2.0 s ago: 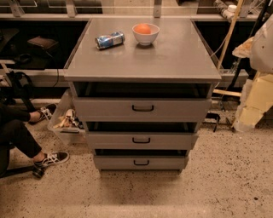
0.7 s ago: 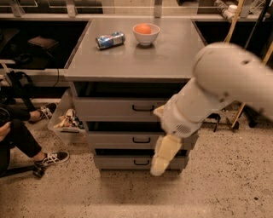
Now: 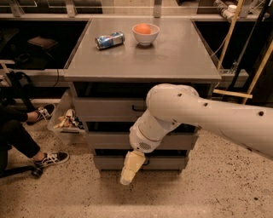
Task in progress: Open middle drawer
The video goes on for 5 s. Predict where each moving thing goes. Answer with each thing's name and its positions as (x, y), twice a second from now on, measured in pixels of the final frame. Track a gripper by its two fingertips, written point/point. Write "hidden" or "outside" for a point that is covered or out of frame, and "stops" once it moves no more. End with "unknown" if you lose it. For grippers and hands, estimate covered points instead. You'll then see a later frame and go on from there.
robot gripper: (131, 129)/(125, 183) (144, 124)/(136, 173) (168, 116)/(158, 157) (176, 114)/(167, 154) (184, 113)/(176, 155) (186, 111)/(185, 156) (186, 108)/(192, 155) (190, 107)/(204, 156) (187, 106)/(209, 154) (193, 113)/(209, 158) (191, 122)/(204, 163)

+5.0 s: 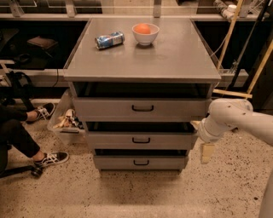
gray drawer with black handle: (142, 131) (142, 131) (142, 131) (142, 131) (142, 131) (142, 131) (142, 132) (142, 132) (141, 134) (141, 136) (142, 138)
robot gripper: (191, 122)/(204, 163) (188, 125)/(200, 164) (181, 132)/(192, 169) (180, 130)/(187, 166) (179, 129)/(183, 164) (177, 129)/(178, 163) (176, 130)/(175, 156) (176, 131)/(174, 150) (175, 133)/(175, 147) (176, 136)/(176, 150) (176, 140)/(176, 153)

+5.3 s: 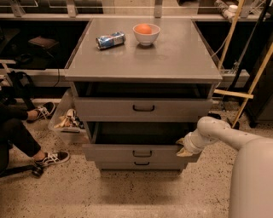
gray drawer with black handle: (142, 140) (142, 141) (142, 143) (142, 144) (141, 145) (141, 145) (141, 146) (141, 147) (141, 149) stops
robot gripper: (176, 142)/(177, 155) (177, 144)/(178, 156) (177, 146)/(178, 158) (178, 148)/(179, 160) (178, 149)/(179, 161) (179, 150)/(180, 163) (179, 152)/(180, 164) (179, 153)/(180, 165) (180, 156)/(181, 169) (181, 158)/(181, 171) (180, 158)/(181, 171)

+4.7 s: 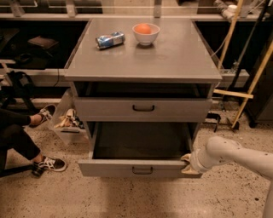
gray drawer with black handle: (141, 150) (141, 150) (141, 152) (141, 153) (141, 154) (141, 155) (140, 157) (141, 158) (141, 160) stops
robot gripper: (181, 158)/(182, 171) (181, 159)/(182, 172) (181, 161)/(182, 174) (182, 163)/(183, 177) (183, 165)/(183, 178) (183, 167)/(184, 180) (183, 169)/(183, 184) (184, 172)/(184, 186) (184, 174)/(184, 189) (185, 177)/(185, 192) (185, 178)/(185, 192)

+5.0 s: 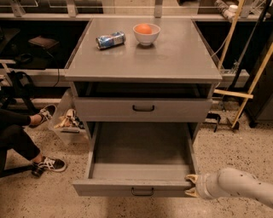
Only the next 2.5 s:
robot gripper: (185, 178)/(185, 192) (186, 179)/(186, 194) (186, 179)/(186, 194) (186, 179)/(186, 194) (186, 180)/(186, 195) (190, 171)/(190, 210)

